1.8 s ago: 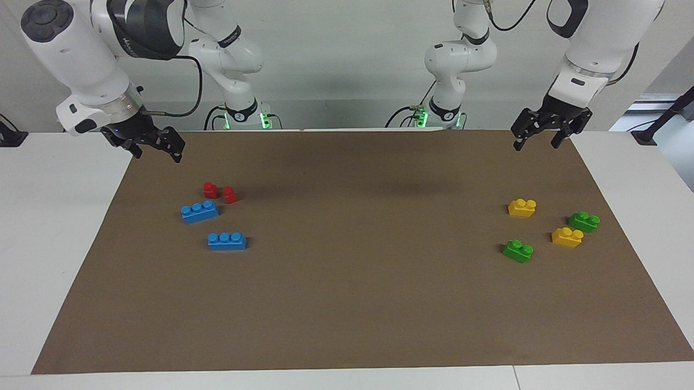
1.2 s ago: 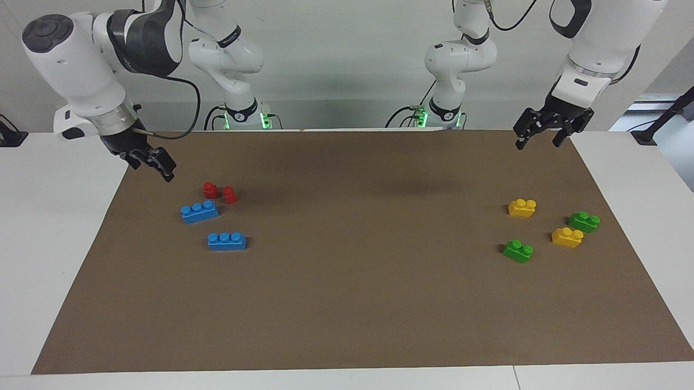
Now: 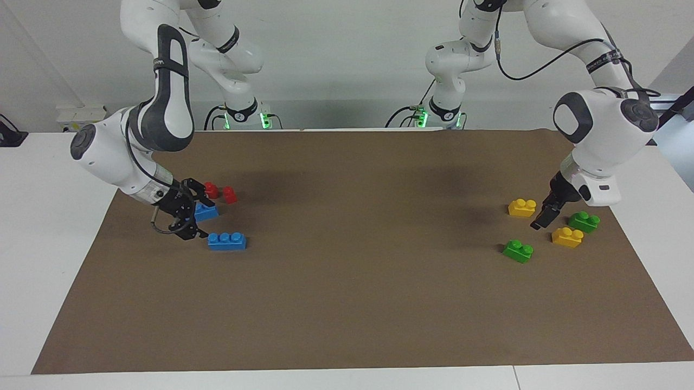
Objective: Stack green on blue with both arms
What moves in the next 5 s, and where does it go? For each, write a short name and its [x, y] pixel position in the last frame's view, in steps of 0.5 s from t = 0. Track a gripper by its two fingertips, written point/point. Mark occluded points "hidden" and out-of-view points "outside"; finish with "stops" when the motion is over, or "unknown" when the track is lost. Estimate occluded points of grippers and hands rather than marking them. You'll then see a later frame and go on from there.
long blue brick: [227, 242] [227, 242] [227, 242] [227, 242] [227, 242] [258, 233] [298, 223] [346, 218] [364, 220] stops
green brick: [517, 251] [517, 251] [517, 251] [517, 251] [517, 251] [517, 251] [516, 250] [511, 230] [462, 213] [413, 207] [376, 204]
robot's left gripper: [537, 227]/[548, 206] [535, 246]/[540, 222] [534, 261]/[537, 237] [525, 267]/[527, 242] [527, 266]/[530, 243] [525, 263]/[527, 249] [525, 261]/[527, 252] [526, 243]/[527, 234] [474, 223]/[473, 213] [405, 213]/[404, 204] [385, 212]/[384, 203]
robot's right gripper: [212, 207]/[206, 236] [213, 214]/[206, 242] [215, 224]/[208, 251] [219, 226]/[212, 253] [222, 236]/[219, 248] [223, 233]/[221, 243] [309, 219]/[309, 230] [352, 216]/[353, 225] [357, 220]/[358, 229] stops

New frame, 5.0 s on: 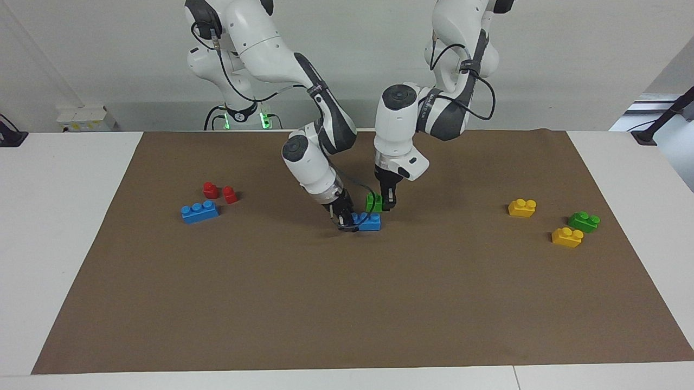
robot's left gripper: [386, 211]/[385, 203] [378, 220]/[377, 211] [378, 222]/[377, 214] [382, 227]/[381, 211] [436, 223]/[435, 199] [494, 215]/[502, 192] [518, 197]/[543, 182] [527, 167]/[561, 161] [526, 150]/[560, 145] stops
robot's right gripper: [356, 222]/[356, 230] [356, 222]/[356, 230] [356, 222]/[356, 231] [355, 221]/[355, 232] [318, 220]/[316, 244] [228, 201]/[240, 224] [159, 167]/[191, 172] [146, 137]/[183, 139] [146, 145]/[183, 147] [145, 146]/[182, 148] [139, 152]/[177, 154]

